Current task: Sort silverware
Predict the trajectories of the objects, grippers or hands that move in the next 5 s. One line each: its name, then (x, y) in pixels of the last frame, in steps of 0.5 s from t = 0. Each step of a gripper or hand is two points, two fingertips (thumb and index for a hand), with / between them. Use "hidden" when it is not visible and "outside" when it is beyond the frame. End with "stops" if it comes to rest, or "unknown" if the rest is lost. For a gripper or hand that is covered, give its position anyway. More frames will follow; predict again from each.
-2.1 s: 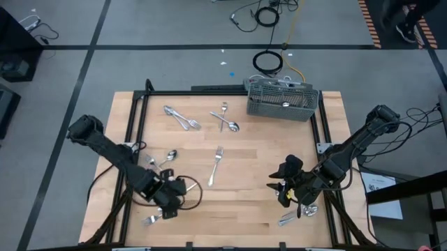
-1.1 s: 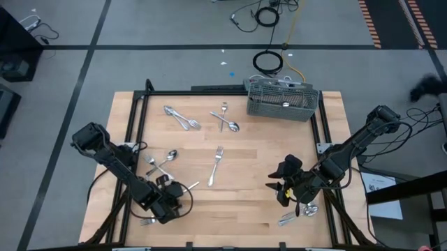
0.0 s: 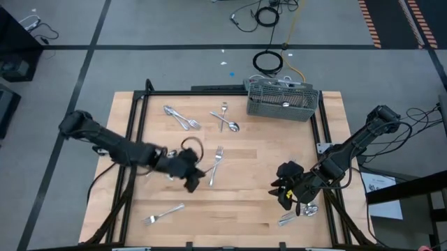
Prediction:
silver spoon: (205, 172) (235, 155) (265, 132) (279, 114) (275, 107) stops
robot's left gripper: (206, 174)/(206, 175) (237, 158)/(238, 158) (267, 131)/(267, 131) (282, 109)/(282, 109) (277, 102)/(277, 101) (278, 99)/(278, 98) (279, 99)/(279, 98) (280, 99)/(280, 99) (280, 102)/(279, 101) (278, 107)/(277, 104) (276, 103)/(275, 100)
robot's right gripper: (269, 192)/(272, 185) (271, 197)/(274, 191) (272, 197)/(275, 192) (267, 195)/(271, 191) (265, 199)/(268, 194) stops

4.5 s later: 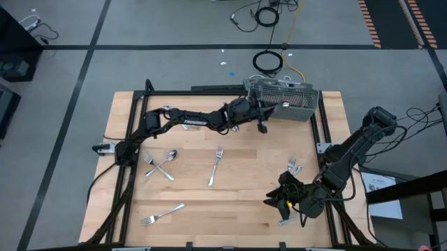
robot's left gripper: (278, 107)/(277, 104) (276, 103)/(275, 100) (278, 96)/(276, 92) (274, 80)/(272, 77) (297, 96)/(297, 97) (284, 103)/(284, 108) (281, 109)/(280, 115) (287, 105)/(286, 111) (278, 106)/(277, 113) (253, 86)/(253, 94) (248, 106)/(247, 113)
robot's right gripper: (264, 201)/(266, 195) (264, 201)/(266, 196) (264, 202)/(266, 196) (265, 204)/(267, 199) (264, 205)/(266, 200) (267, 209)/(269, 203) (266, 208)/(268, 203) (265, 206)/(267, 202) (277, 172)/(280, 171) (302, 136)/(302, 136) (303, 123)/(303, 123)

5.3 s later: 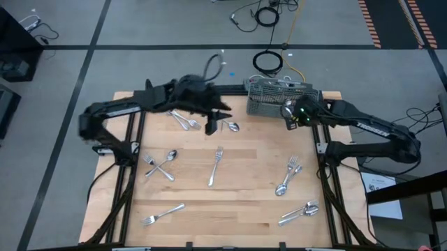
robot's left gripper: (232, 110)/(232, 116) (214, 115)/(215, 121) (213, 114)/(214, 120) (213, 114)/(214, 120) (212, 114)/(214, 120) (212, 111)/(214, 118) stops
robot's right gripper: (297, 119)/(297, 119) (285, 110)/(285, 110) (280, 106)/(280, 106) (282, 107)/(283, 105) (286, 117)/(291, 112) (282, 122)/(287, 117) (280, 113)/(286, 108) (274, 110)/(280, 105) (272, 105)/(276, 103) (276, 92)/(276, 92) (278, 101)/(279, 100)

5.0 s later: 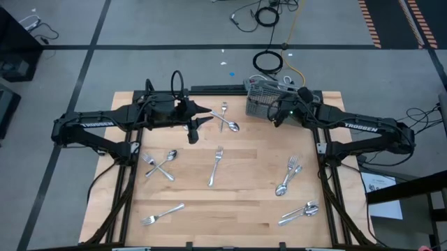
silver spoon: (162, 162) (162, 162) (162, 162) (162, 162) (162, 162) (162, 162) (162, 162) (162, 162) (187, 157) (219, 134) (256, 103)
robot's left gripper: (212, 110)/(214, 116) (212, 110)/(214, 117) (203, 121)/(204, 127) (169, 140)/(173, 144) (161, 154)/(164, 158) (162, 159)/(165, 163) (163, 160)/(166, 165) (165, 162)/(165, 162) (192, 155)/(192, 156) (223, 133)/(224, 133) (261, 99)/(261, 99)
robot's right gripper: (278, 101)/(279, 100) (280, 103)/(286, 97) (272, 115)/(275, 108) (257, 156)/(257, 148) (258, 166)/(257, 159) (258, 166)/(257, 159) (258, 166)/(257, 159) (258, 166)/(257, 159) (258, 166)/(257, 159) (262, 168)/(262, 160) (270, 179)/(272, 173)

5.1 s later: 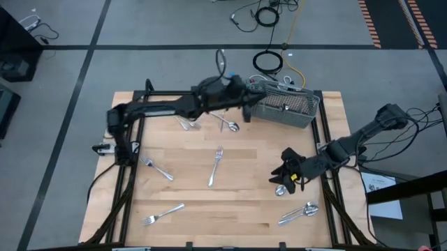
silver spoon: (263, 96) (281, 88) (280, 89) (280, 91) (281, 96) (283, 102) stops
robot's left gripper: (267, 93)/(267, 94) (282, 87)/(282, 88) (280, 88)/(280, 89) (277, 89)/(279, 91) (275, 91)/(276, 94) (274, 101)/(274, 104) (233, 131)/(232, 134) (222, 121)/(221, 123) (226, 113)/(224, 119) (227, 119)/(225, 123) (224, 114)/(222, 119)
robot's right gripper: (270, 181)/(272, 174) (272, 189)/(275, 183) (273, 188)/(276, 183) (270, 188)/(273, 184) (266, 193)/(269, 188) (263, 193)/(266, 189) (261, 185)/(264, 179) (263, 180)/(265, 172) (261, 170)/(264, 164) (259, 166)/(263, 160) (259, 165)/(263, 159)

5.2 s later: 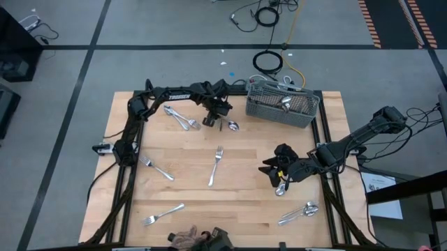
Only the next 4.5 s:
human hand: (205, 236)/(194, 227) (201, 236)/(192, 229) (201, 237)/(193, 229) (203, 238)/(196, 230) (202, 238)/(195, 230) (201, 238)/(194, 226) (201, 237)/(194, 226) (202, 239)/(196, 230) (199, 242)/(194, 234) (195, 248)/(190, 243)

